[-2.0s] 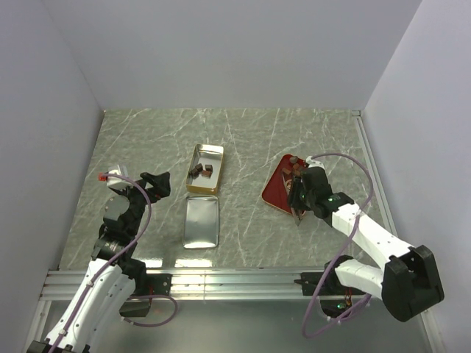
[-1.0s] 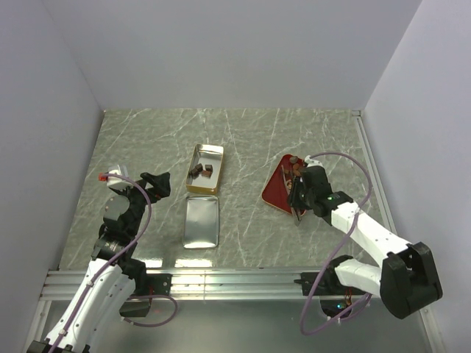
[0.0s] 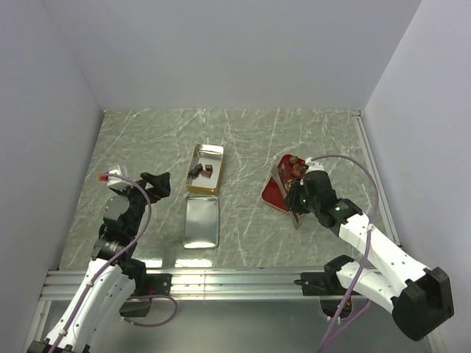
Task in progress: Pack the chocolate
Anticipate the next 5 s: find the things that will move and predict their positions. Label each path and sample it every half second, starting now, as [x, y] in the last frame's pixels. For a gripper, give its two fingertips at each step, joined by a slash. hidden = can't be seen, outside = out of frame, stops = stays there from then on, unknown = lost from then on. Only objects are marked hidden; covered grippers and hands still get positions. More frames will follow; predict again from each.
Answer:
metal tongs: [286, 196] [245, 190] [217, 187] [215, 185] [222, 186] [252, 187] [281, 191] [298, 195] stops
small light brown chocolate: [278, 170] [229, 164] [202, 168] [200, 168] [202, 184] stops
robot's right gripper: [284, 201]/[291, 202] [243, 195]/[250, 193] [215, 193]/[221, 191] [214, 193]/[222, 190] [219, 191]/[228, 188] [248, 194]/[258, 192] [278, 195]/[288, 195] [295, 198]/[305, 200] [298, 199]/[308, 201] [296, 199]/[305, 201] [296, 198]/[302, 199]

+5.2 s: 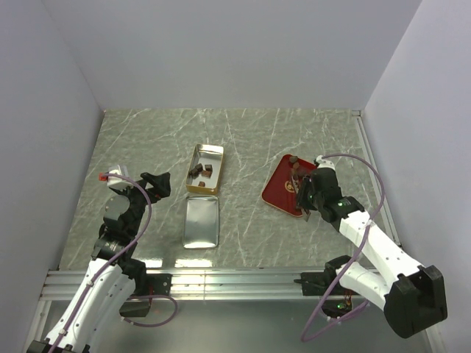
metal tongs: [300, 194] [297, 195] [267, 192] [235, 189] [229, 188] [237, 187] [269, 186] [300, 189] [307, 191] stops
round brown chocolate: [295, 175] [290, 171] [254, 168] [216, 167] [208, 172] [205, 180] stops
robot's right gripper: [297, 198]/[302, 199] [296, 197]/[301, 198] [265, 198]/[271, 197] [233, 193]/[238, 191] [225, 193]/[235, 190] [229, 192]/[238, 189] [271, 192]/[281, 192] [298, 192]/[308, 194] [305, 194]/[314, 196] stops

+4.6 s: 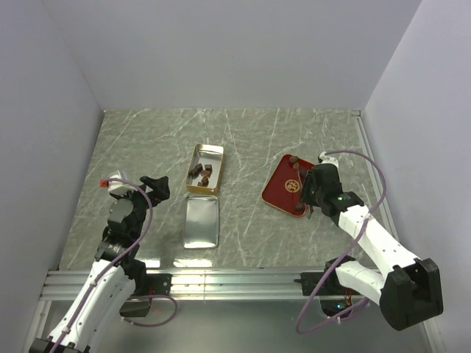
metal tongs: [305, 191] [308, 190] [308, 191] [306, 193] [308, 193] [309, 195] [308, 192] [261, 176] [221, 181] [226, 179] [247, 177]
dark chocolate piece: [303, 174] [304, 174] [305, 174] [305, 174] [306, 174] hidden [306, 169] [247, 150] [202, 162] [200, 170] [196, 176]
robot's right gripper: [301, 194]/[310, 196] [304, 191]/[313, 193] [304, 194]/[313, 196] [302, 196]/[311, 198] [305, 196]/[314, 198] [306, 199]/[313, 200] [304, 195]/[309, 196] [258, 182]/[263, 181] [218, 186]/[223, 185] [216, 186]/[225, 183] [240, 182]/[248, 180]

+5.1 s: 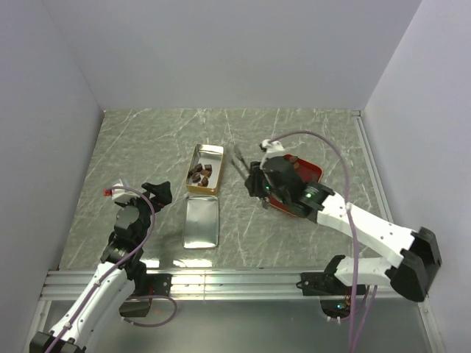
metal tongs: [249, 177] [295, 185] [299, 190] [297, 189] [297, 189] [296, 188] [295, 185] [286, 183] [240, 181] [223, 177] [227, 175]
oval brown chocolate: [296, 166] [296, 166] [296, 166] [296, 166] [296, 166] [296, 164] [293, 160] [279, 158] [224, 157] [209, 166] [213, 177]
robot's right gripper: [247, 182]/[255, 181] [291, 190]/[300, 191] [296, 193]/[305, 196] [293, 193]/[301, 195] [293, 192]/[301, 195] [292, 194]/[299, 195] [296, 187]/[302, 188] [283, 190]/[288, 190] [234, 184]/[239, 183] [222, 185]/[229, 183] [225, 183]/[235, 180]

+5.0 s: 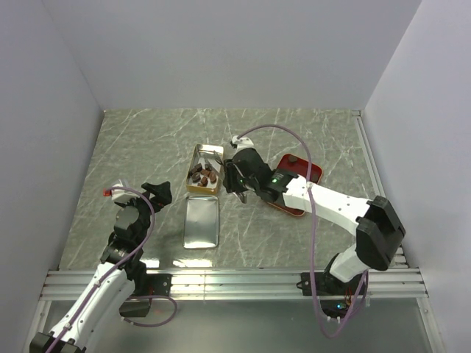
metal tongs: [224, 175] [266, 181] [290, 183] [297, 186] [294, 187] [292, 185] [293, 183] [295, 182] [268, 189] [268, 176] [279, 168]
dark chocolate piece: [293, 159] [293, 159] [293, 159] [293, 159] [293, 159] [291, 158] [290, 156] [289, 156] [275, 153] [278, 154] [280, 153]
robot's right gripper: [224, 183]/[234, 181] [264, 184]/[274, 184] [287, 185]/[296, 187] [294, 188]/[304, 191] [291, 189]/[300, 191] [288, 186]/[297, 188] [290, 185]/[296, 186] [293, 186]/[299, 188] [266, 194]/[271, 194] [264, 179]/[269, 179] [276, 169]/[282, 170]

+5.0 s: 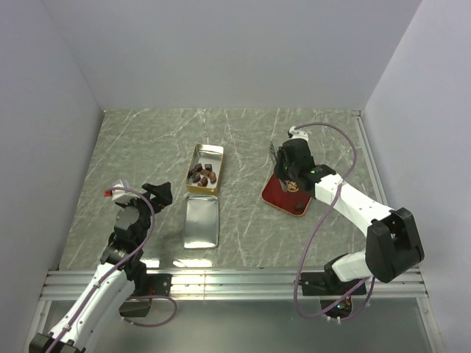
metal tongs: [278, 168] [288, 166] [287, 167] [286, 161] [286, 165] [287, 164] [288, 165] [289, 157] [288, 157] [288, 162] [290, 166]
robot's right gripper: [276, 169]/[281, 170] [282, 167]/[291, 169] [282, 169]/[292, 170] [282, 160]/[290, 161] [282, 166]/[291, 167] [283, 166]/[292, 166] [285, 167]/[291, 167] [287, 158]/[292, 158] [284, 159]/[294, 159] [282, 166]/[293, 166] [284, 169]/[294, 169]

